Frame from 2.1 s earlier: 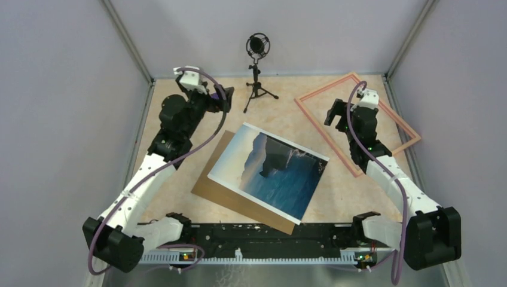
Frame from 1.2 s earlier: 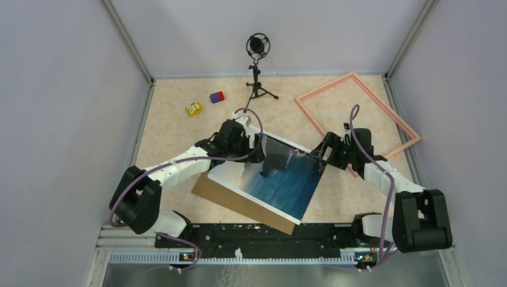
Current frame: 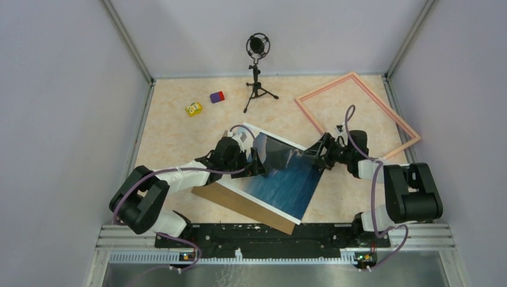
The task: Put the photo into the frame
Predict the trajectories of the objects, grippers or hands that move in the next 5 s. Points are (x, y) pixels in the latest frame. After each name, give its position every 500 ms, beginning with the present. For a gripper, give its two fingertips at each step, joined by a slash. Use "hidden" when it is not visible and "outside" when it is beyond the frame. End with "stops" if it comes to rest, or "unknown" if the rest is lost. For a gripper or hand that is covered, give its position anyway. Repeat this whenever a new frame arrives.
clear plastic sheet: (267, 172) (265, 171) (264, 170) (282, 157) (334, 124) (347, 124) (354, 124) stops
robot's left gripper: (250, 174)/(267, 172) (251, 174)/(267, 172) (251, 175)/(266, 172) (254, 124)/(272, 127) (252, 113)/(271, 122) (233, 120)/(256, 126) (228, 124)/(251, 129) stops
robot's right gripper: (302, 152)/(310, 160) (292, 153)/(297, 160) (288, 160)/(290, 163) (327, 124)/(328, 124) (368, 119)/(368, 119) (382, 108)/(382, 108) (394, 110)/(394, 110) (396, 111)/(396, 111) (399, 113)/(399, 113) (398, 116)/(399, 116) (397, 119)/(397, 120)

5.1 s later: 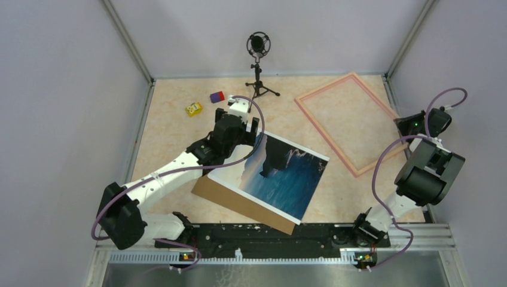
robot's left gripper: (230, 123)/(253, 129) (231, 124)/(254, 130) (232, 124)/(254, 130) (232, 124)/(255, 130) (232, 124)/(255, 131) (233, 124)/(255, 131) (232, 124)/(255, 131) (233, 125)/(256, 131) (235, 126)/(258, 133) (237, 127)/(259, 134) (240, 129)/(262, 137)
robot's right gripper: (396, 120)/(396, 120) (393, 124)/(393, 124) (389, 118)/(391, 124) (377, 124)/(377, 124) (381, 118)/(381, 118) (386, 119)/(386, 120) (387, 124)/(387, 124) (388, 125)/(388, 125) (389, 125)/(389, 125) (376, 130)/(377, 139) (371, 134)/(370, 145)

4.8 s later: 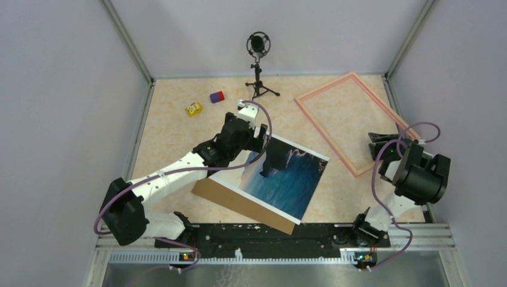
robot's left gripper: (240, 129)/(262, 137) (240, 128)/(262, 135) (240, 128)/(262, 135) (240, 128)/(262, 135) (240, 128)/(262, 135) (239, 127)/(261, 135) (239, 127)/(261, 135) (246, 130)/(268, 141) (252, 135)/(274, 148) stops
robot's right gripper: (371, 133)/(371, 143) (369, 134)/(372, 153) (355, 141)/(360, 157) (347, 141)/(349, 156) (350, 140)/(350, 140) (373, 130)/(373, 130) (378, 140)/(378, 140) (380, 145)/(380, 145) (382, 144)/(382, 144) (386, 141)/(387, 141) (388, 143)/(388, 143)

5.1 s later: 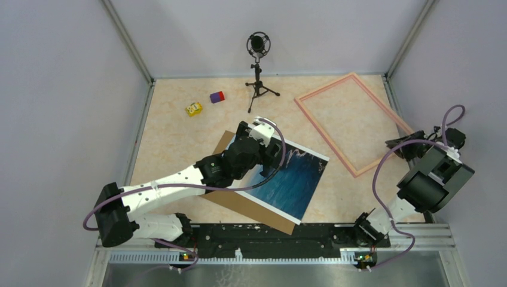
clear plastic sheet: (356, 124) (356, 124) (357, 122) (358, 118) (367, 100) (363, 92) (354, 115) (354, 118) stops
robot's right gripper: (387, 142)/(388, 145) (369, 142)/(370, 148) (377, 131)/(377, 131) (384, 115)/(384, 115) (380, 71)/(380, 71) (370, 58)/(370, 58) (366, 111)/(366, 111) (374, 122)/(374, 122) (373, 129)/(373, 129) (376, 122)/(376, 122) (377, 123)/(377, 123)

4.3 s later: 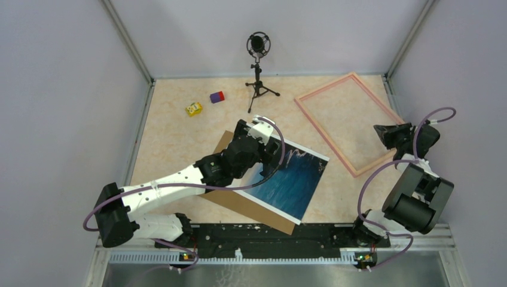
robot's right gripper: (376, 126)/(376, 126) (374, 120)/(374, 120) (378, 126)/(378, 127) (379, 125)/(379, 125) (377, 129)/(377, 129) (374, 131)/(374, 131) (374, 131)/(374, 131) (373, 132)/(373, 132) (375, 133)/(375, 133) (374, 134)/(374, 134) (373, 137)/(373, 137)

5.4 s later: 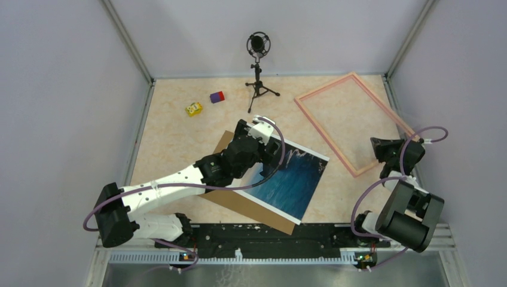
robot's right gripper: (373, 138)/(374, 138) (374, 137)/(374, 137) (372, 135)/(372, 135) (371, 137)/(371, 137) (373, 132)/(373, 132) (374, 131)/(374, 132) (372, 133)/(372, 133) (369, 131)/(369, 131) (368, 127)/(375, 142) (378, 142)/(395, 160) (349, 141)/(363, 154)

